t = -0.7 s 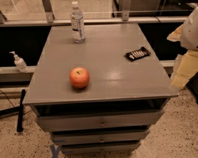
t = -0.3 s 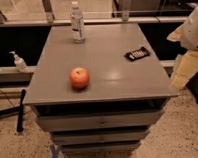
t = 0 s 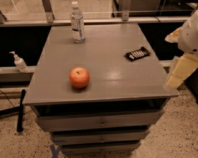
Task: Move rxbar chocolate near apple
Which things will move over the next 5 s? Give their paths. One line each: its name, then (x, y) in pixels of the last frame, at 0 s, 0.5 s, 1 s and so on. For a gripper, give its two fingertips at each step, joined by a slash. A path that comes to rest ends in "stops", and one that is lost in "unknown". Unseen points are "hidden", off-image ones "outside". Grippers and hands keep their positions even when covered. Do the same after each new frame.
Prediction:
black rxbar chocolate bar: (138, 54) (138, 54) (138, 54) (138, 54) (138, 54) (139, 53) (141, 52) (141, 51) (136, 51) (131, 49) (126, 44)
robot gripper with yellow fingers: (166, 89)/(165, 39) (148, 78)/(153, 36) (137, 68)/(146, 34) (131, 62)/(143, 35) (129, 61)/(140, 39) (131, 58)/(139, 42) (133, 54)/(137, 45) (133, 52)/(135, 47) (129, 51)/(130, 47) (125, 48)/(125, 45) (121, 44)/(121, 40)

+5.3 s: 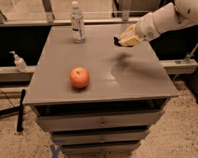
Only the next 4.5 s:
black rxbar chocolate bar: (123, 43) (120, 42) (115, 42) (108, 46) (101, 56) (97, 65) (97, 72) (98, 75) (100, 79) (100, 79)
robot gripper with yellow fingers: (118, 42)/(119, 38) (116, 42)/(117, 38) (111, 43)/(112, 38) (105, 47)/(105, 42) (99, 57)/(99, 53) (96, 67)/(94, 63) (96, 75)/(94, 71) (98, 79)/(94, 72) (104, 87)/(94, 70) (115, 92)/(93, 59)

